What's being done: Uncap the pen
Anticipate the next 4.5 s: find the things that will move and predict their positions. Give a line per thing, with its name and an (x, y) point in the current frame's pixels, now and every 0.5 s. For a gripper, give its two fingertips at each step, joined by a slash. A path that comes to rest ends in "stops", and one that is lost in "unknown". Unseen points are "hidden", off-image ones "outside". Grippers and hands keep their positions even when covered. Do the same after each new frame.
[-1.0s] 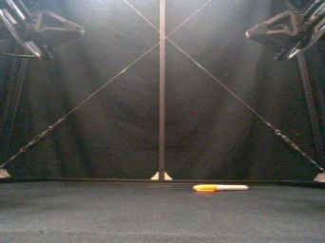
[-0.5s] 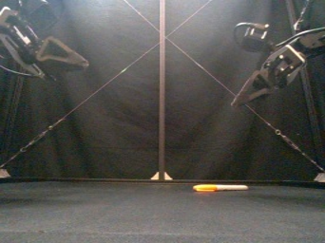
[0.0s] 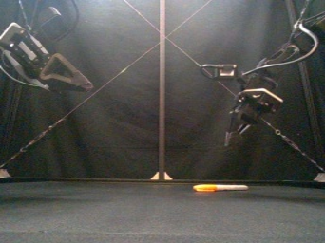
white pen with orange tip: (223, 188) (223, 188) (210, 166) (196, 145) (172, 110) (156, 105) (152, 106) (150, 106) (148, 103) (166, 105)
orange pen cap: (205, 188) (205, 188) (190, 164) (174, 140) (149, 100) (133, 93) (129, 95) (125, 98) (117, 95) (107, 92)
robot's left gripper: (79, 81)/(79, 80) (79, 81)/(79, 81) (79, 81)/(79, 81) (87, 82)/(82, 74) (97, 83)/(93, 65) (117, 94)/(118, 75) (127, 103)/(131, 87) (124, 98)/(126, 89) (117, 95)/(118, 88) (108, 92)/(108, 84)
robot's right gripper: (225, 138)/(222, 137) (224, 170)/(217, 166) (231, 180)/(225, 176) (219, 163)/(217, 162) (182, 108)/(180, 108) (167, 99)/(166, 100) (163, 100)/(161, 100) (163, 101)/(162, 101) (163, 100)/(162, 101) (177, 101)/(175, 101)

